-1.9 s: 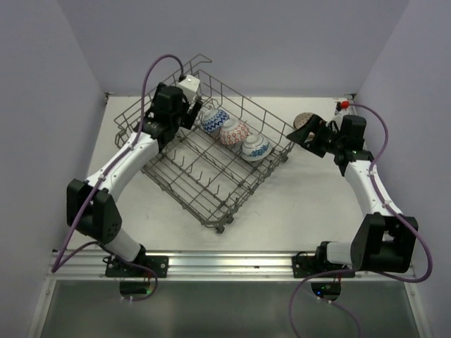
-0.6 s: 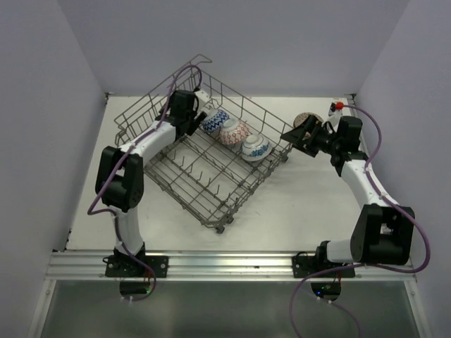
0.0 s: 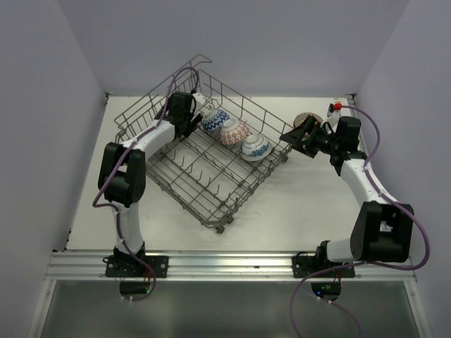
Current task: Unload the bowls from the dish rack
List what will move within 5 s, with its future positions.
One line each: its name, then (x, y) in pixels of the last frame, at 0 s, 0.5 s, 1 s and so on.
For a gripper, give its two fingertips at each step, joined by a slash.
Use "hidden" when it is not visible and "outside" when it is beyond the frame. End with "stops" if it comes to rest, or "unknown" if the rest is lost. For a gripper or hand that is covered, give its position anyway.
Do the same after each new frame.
white bowl: hidden hidden hidden (185, 114) (203, 141) (211, 149) (217, 152) (235, 137) (305, 91) (313, 107) (312, 114)
robot's left gripper: (165, 114)/(183, 127) (167, 115)/(182, 126) (169, 107)/(185, 118) (182, 99)/(202, 106) (191, 133)/(202, 133) (201, 139)/(206, 141) (207, 146)/(212, 146) (184, 133)/(202, 139) (162, 133)/(188, 139) stops
robot's right gripper: (281, 137)/(292, 146) (281, 138)/(292, 146) (283, 137)/(294, 144) (278, 138)/(289, 142) (241, 152)/(252, 150) (223, 149)/(238, 148) (224, 152)/(224, 152) (235, 137)/(237, 137) (316, 98)/(318, 99) (323, 118)/(324, 119) (322, 123)/(324, 124)

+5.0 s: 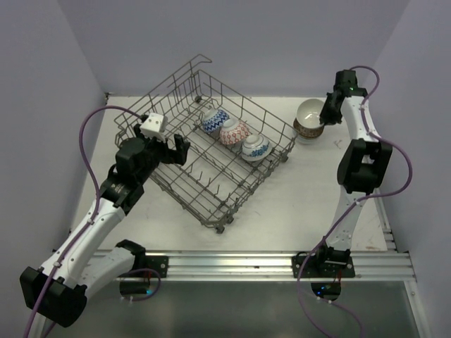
robot's left gripper: (164, 135)/(189, 142) (164, 136)/(190, 143) (164, 136)/(190, 143) (164, 136)/(190, 143) (166, 136)/(191, 143) (164, 135)/(189, 143) (156, 123)/(182, 131) (145, 130)/(169, 140) (145, 135)/(166, 146) stops
robot's right gripper: (322, 123)/(324, 124) (318, 123)/(324, 125) (318, 119)/(329, 123) (324, 123)/(326, 124) (318, 125)/(329, 128) (315, 109)/(334, 118) (276, 152)/(293, 157) (271, 152)/(286, 155) stops

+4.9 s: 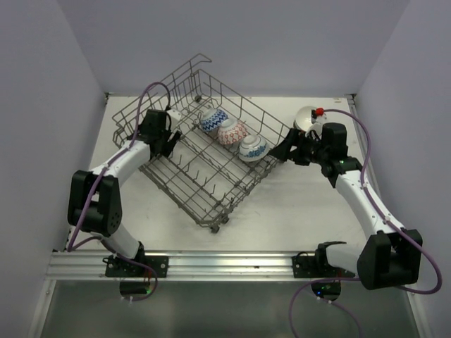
beige bowl: hidden hidden hidden hidden hidden hidden hidden hidden (215, 151) (224, 150) (233, 148)
robot's left gripper: (143, 137)/(163, 148) (137, 132)/(159, 143) (135, 131)/(157, 143) (137, 139)/(157, 150) (141, 136)/(153, 142) (142, 130)/(155, 137) (165, 115)/(180, 123) (194, 140)/(203, 143) (201, 146)/(206, 149) (204, 150)/(208, 152) (198, 143)/(209, 147)
robot's right gripper: (271, 152)/(285, 155) (270, 153)/(285, 156) (270, 153)/(285, 157) (270, 155)/(284, 159) (270, 155)/(284, 159) (271, 154)/(285, 157) (273, 155)/(287, 157) (241, 156)/(256, 153) (224, 153)/(239, 150) (222, 150)/(227, 149) (232, 154)/(234, 154)

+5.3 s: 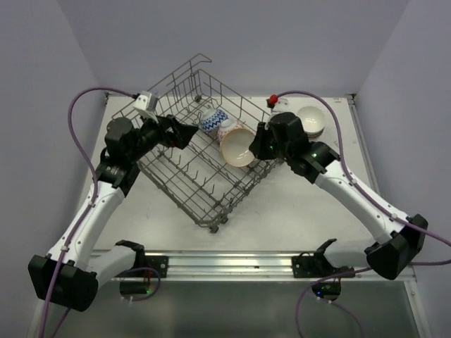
beige bowl: (239, 147) (291, 160) (303, 174) stops
robot's left gripper: (177, 120)/(197, 127) (158, 133)/(184, 139) (159, 135)/(186, 142) (162, 135)/(188, 144) (165, 136)/(191, 146) (174, 140)/(198, 153) (193, 111)/(212, 129) (197, 115)/(208, 136) (206, 111)/(216, 131) (206, 114)/(215, 133) (208, 114)/(216, 127)
robot's right gripper: (251, 146)/(253, 146) (315, 164)/(317, 165) (314, 181)/(316, 182) (307, 176)/(317, 183) (307, 161)/(326, 172) (306, 154)/(324, 162) (300, 153)/(317, 160) (294, 155)/(311, 161) stops

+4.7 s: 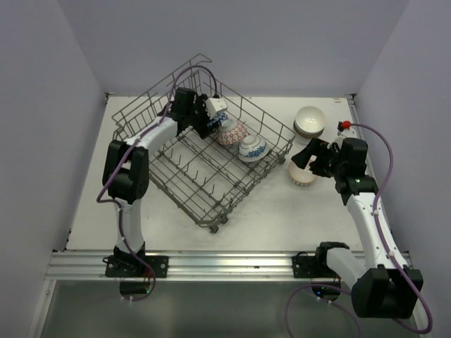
blue zigzag bowl with orange interior: (214, 120) (214, 118) (214, 115) (209, 116) (215, 153) (215, 155) (215, 156) (215, 152) (241, 139) (298, 142) (310, 169)
robot's left gripper: (207, 115)/(216, 132) (207, 114)/(215, 128) (207, 108)/(217, 122) (195, 111)/(210, 120) (204, 151)/(208, 155) (205, 153)/(206, 161) (203, 154)/(205, 161) (199, 151)/(201, 154) (173, 125)/(192, 132) (158, 136)/(182, 144) (160, 139)/(184, 147)
robot's right gripper: (293, 157)/(310, 163) (293, 157)/(310, 163) (293, 157)/(310, 163) (295, 157)/(312, 162) (284, 149)/(300, 152) (234, 161)/(249, 157) (221, 151)/(230, 150) (219, 151)/(220, 151) (241, 140)/(242, 140) (326, 143)/(327, 144) (323, 182)/(324, 182)

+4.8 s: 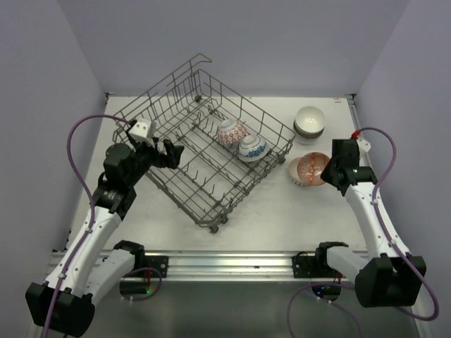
blue zigzag bowl with orange interior: (314, 169) (304, 169) (301, 169) stops
robot's left gripper: (159, 138)/(183, 146) (161, 139)/(185, 147) (162, 140)/(186, 148) (163, 141)/(187, 150) (169, 144)/(192, 154) (173, 147)/(196, 158) (176, 144)/(199, 155) (196, 114)/(217, 125) (198, 128)/(218, 141) stops
robot's right gripper: (328, 176)/(329, 177) (317, 177)/(317, 178) (309, 173)/(313, 175) (302, 168)/(316, 174) (299, 160)/(320, 169) (304, 156)/(325, 165) (307, 160)/(329, 170) (318, 168)/(321, 169) (320, 174)/(320, 174) (321, 172)/(321, 172) (315, 174)/(315, 174)

